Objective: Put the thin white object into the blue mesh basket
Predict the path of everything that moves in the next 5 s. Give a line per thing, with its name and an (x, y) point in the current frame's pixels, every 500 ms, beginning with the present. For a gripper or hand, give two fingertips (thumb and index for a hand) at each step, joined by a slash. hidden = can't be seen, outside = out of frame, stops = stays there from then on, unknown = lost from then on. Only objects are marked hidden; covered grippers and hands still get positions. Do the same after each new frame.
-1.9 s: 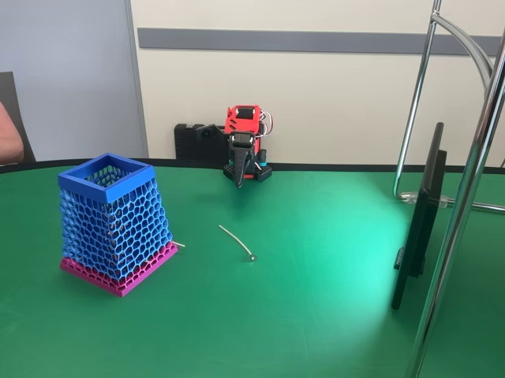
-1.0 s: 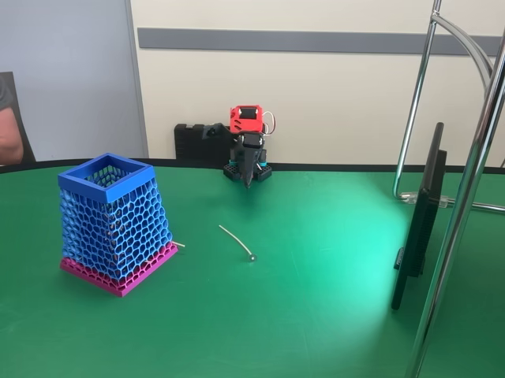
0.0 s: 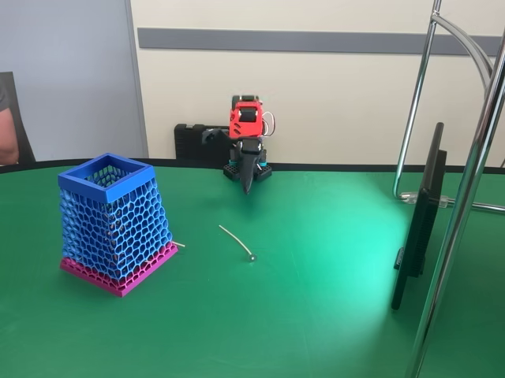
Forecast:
gripper: (247, 195)/(247, 195) (247, 190)/(247, 190) (254, 202)/(251, 202) (254, 225)/(245, 228) (247, 237)/(238, 239) (255, 249)/(247, 251) (254, 254)/(246, 256) (254, 258)/(246, 260) (254, 259)/(249, 260) (254, 258)/(251, 259) (255, 243)/(253, 244)

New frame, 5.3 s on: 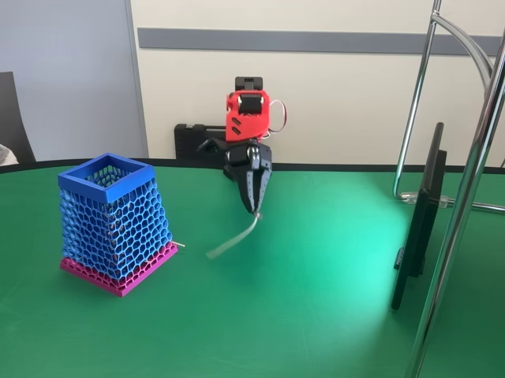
thin white wick with metal tab: (238, 238) (252, 288) (252, 288) (252, 288) (252, 288) (252, 288) (253, 275) (246, 253) (238, 233) stops
human hand: outside outside outside outside outside (177, 229)/(196, 242) (189, 239)/(217, 257) (113, 191)/(139, 206) (16, 130)/(35, 137) outside outside
gripper: (253, 215)/(250, 215) (239, 197)/(237, 196) (257, 230)/(253, 230) (252, 251)/(248, 252) (247, 258)/(243, 259) (252, 261)/(248, 263) (252, 254)/(247, 256) (252, 246)/(247, 247) (265, 228)/(261, 230) (274, 217)/(272, 218) (261, 211)/(258, 213)

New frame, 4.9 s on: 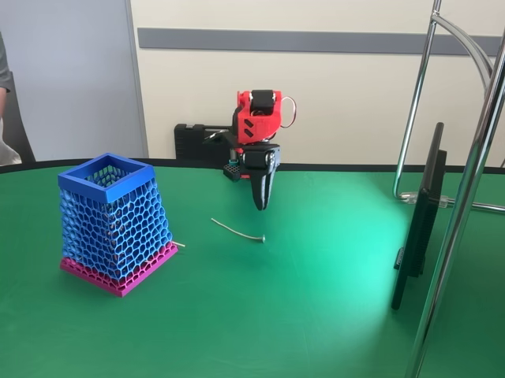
thin white wick with metal tab: (238, 233) (238, 233) (238, 233) (238, 233) (238, 233) (238, 233) (239, 231) (224, 203) (195, 157) (162, 126) (128, 129)
gripper: (264, 210)/(261, 211) (261, 222)/(258, 225) (266, 224)/(264, 228) (259, 228)/(257, 232) (259, 236)/(256, 240) (261, 238)/(259, 242) (261, 239)/(261, 240) (261, 226)/(261, 227) (233, 164)/(233, 164) (183, 117)/(182, 116) (142, 123)/(141, 121)

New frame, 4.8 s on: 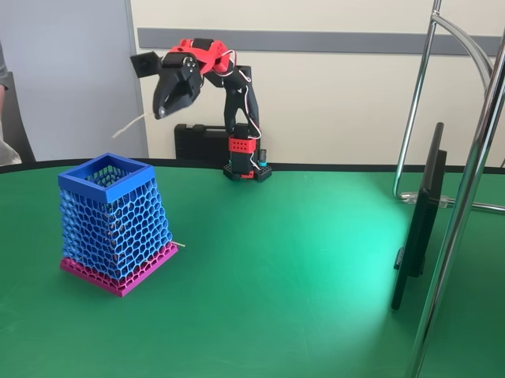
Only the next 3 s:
thin white wick with metal tab: (137, 120) (115, 143) (113, 144) (113, 179) hidden hidden hidden
gripper: (156, 117)/(155, 116) (127, 134)/(126, 132) (115, 137)/(108, 128) (111, 124)/(102, 112) (114, 122)/(107, 109) (193, 142)/(193, 142) (228, 183)/(228, 183)

